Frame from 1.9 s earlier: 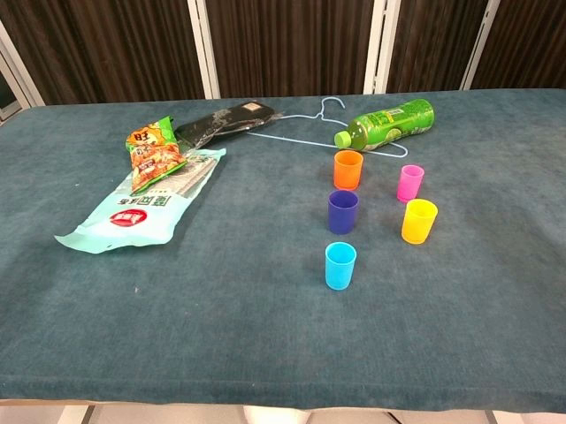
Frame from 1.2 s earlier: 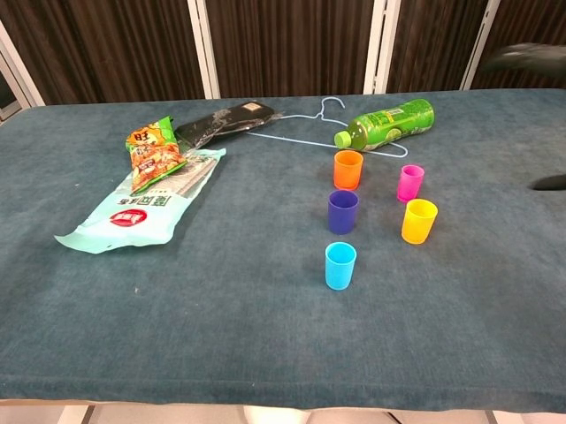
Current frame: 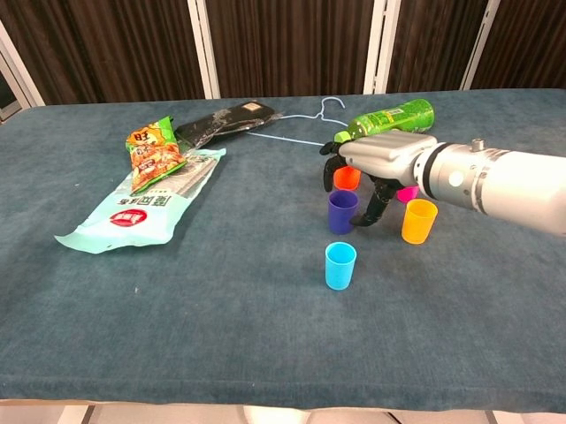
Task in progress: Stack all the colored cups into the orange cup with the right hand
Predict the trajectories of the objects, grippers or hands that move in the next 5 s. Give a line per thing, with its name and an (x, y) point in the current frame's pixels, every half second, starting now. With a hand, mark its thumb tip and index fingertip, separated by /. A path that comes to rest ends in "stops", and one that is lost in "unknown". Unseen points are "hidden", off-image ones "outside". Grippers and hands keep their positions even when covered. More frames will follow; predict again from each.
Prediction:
dark blue cup: (342, 212) (339, 170) (360, 121) (352, 141) (350, 161) (350, 169) stops
yellow cup: (418, 221) (418, 221) (418, 221) (418, 221) (418, 221) (418, 221) (418, 221) (413, 195) (362, 126) (347, 142) (356, 151)
five-fingered robot hand: (352, 221)/(328, 189) (348, 178)/(333, 150) (366, 131)/(358, 98) (360, 148)/(348, 119) (369, 159)/(342, 109) (432, 210)/(388, 166) (430, 223)/(402, 200) (419, 201)/(401, 180) (363, 132)/(355, 108) (348, 148)/(340, 124) (357, 159)/(344, 128)

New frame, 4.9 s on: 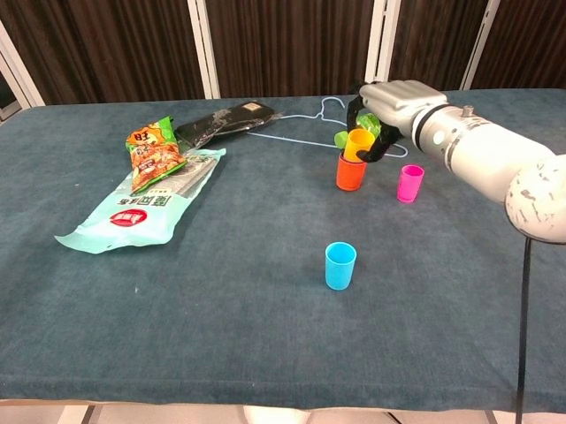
yellow cup: (357, 148) (351, 164) (349, 167) (349, 167) (349, 167) hidden (349, 167) stops
light blue cup: (340, 265) (340, 265) (340, 265) (340, 265) (340, 256) (335, 142) (345, 130) (348, 149) (350, 165) stops
five-fingered robot hand: (358, 155)/(350, 130) (354, 178)/(321, 120) (377, 253)/(322, 192) (357, 278)/(320, 243) (341, 269)/(324, 249) (333, 154)/(323, 133) (341, 140)/(334, 116) (352, 151)/(338, 109) (366, 156)/(346, 99) (396, 173)/(377, 133) (418, 187)/(401, 165)

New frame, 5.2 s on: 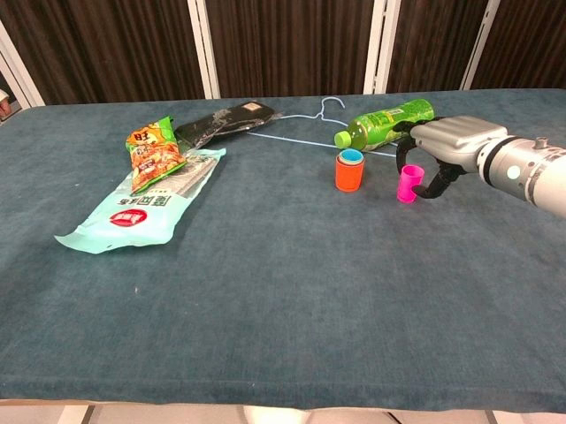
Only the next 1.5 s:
pink cup: (409, 184) (403, 170) (362, 125) (354, 147)
five-fingered robot hand: (414, 189)/(401, 172) (405, 175)/(396, 157) (363, 131)/(356, 111) (361, 152)/(351, 127)

